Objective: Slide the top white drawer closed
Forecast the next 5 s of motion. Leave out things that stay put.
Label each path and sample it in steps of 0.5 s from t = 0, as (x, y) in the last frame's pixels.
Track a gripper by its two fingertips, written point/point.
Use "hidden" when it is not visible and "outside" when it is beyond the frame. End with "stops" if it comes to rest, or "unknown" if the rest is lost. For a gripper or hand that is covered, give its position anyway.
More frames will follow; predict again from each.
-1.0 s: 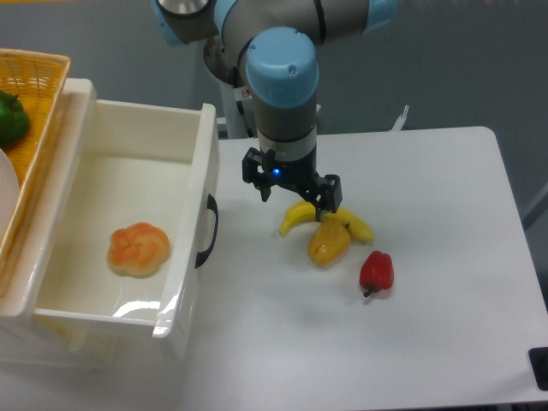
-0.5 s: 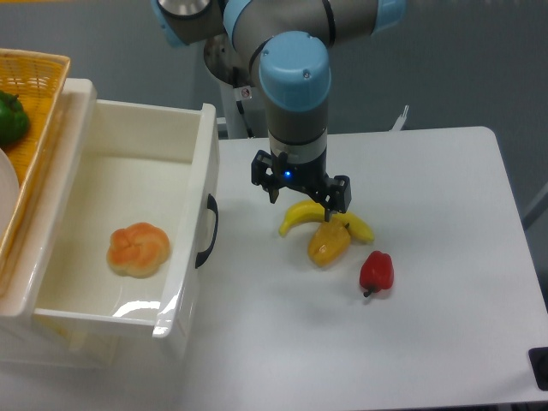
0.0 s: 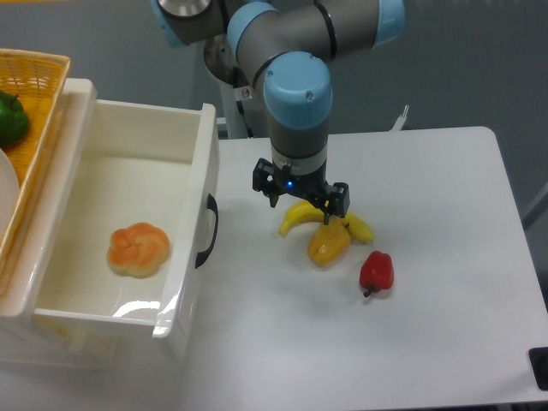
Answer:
white drawer with black handle: (127, 221) (127, 221) (127, 221) (126, 221) (122, 221) (114, 221) (105, 220) (98, 219) (91, 218) (85, 217) (80, 216)
orange bread roll: (138, 249) (138, 249) (138, 249) (137, 249) (134, 249) (123, 249) (111, 248) (101, 246) (92, 245) (83, 243) (76, 243)
gripper: (326, 218)/(277, 203) (319, 230)/(269, 223) (300, 243)/(252, 237) (288, 250)/(241, 242) (279, 253)/(232, 243) (270, 252)/(223, 242) (258, 252)/(210, 240) (248, 252)/(201, 239) (239, 251)/(192, 237) (227, 250)/(180, 234) (219, 250)/(172, 234)

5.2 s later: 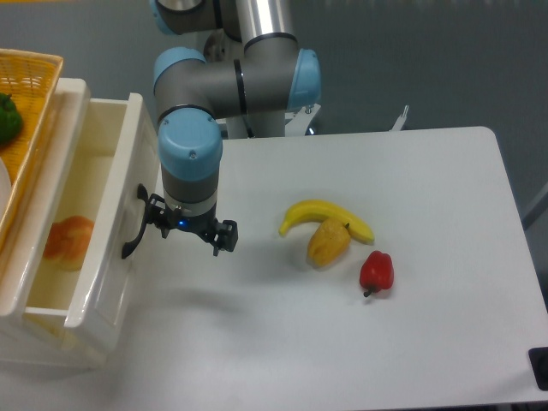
white drawer with black handle: (78, 216) (75, 216) (71, 215) (67, 215) (63, 215) (58, 214) stops
orange bread roll: (74, 242) (71, 241) (65, 241) (60, 240) (54, 240) hidden hidden hidden hidden hidden hidden
gripper: (216, 250)/(169, 234) (205, 249)/(158, 232) (196, 248)/(148, 231) (188, 247)/(140, 229) (181, 247)/(134, 228) (173, 246)/(126, 226) (169, 246)/(122, 226) (168, 246)/(121, 226) (168, 246)/(120, 226) (208, 252)/(157, 235) (261, 249)/(214, 230)

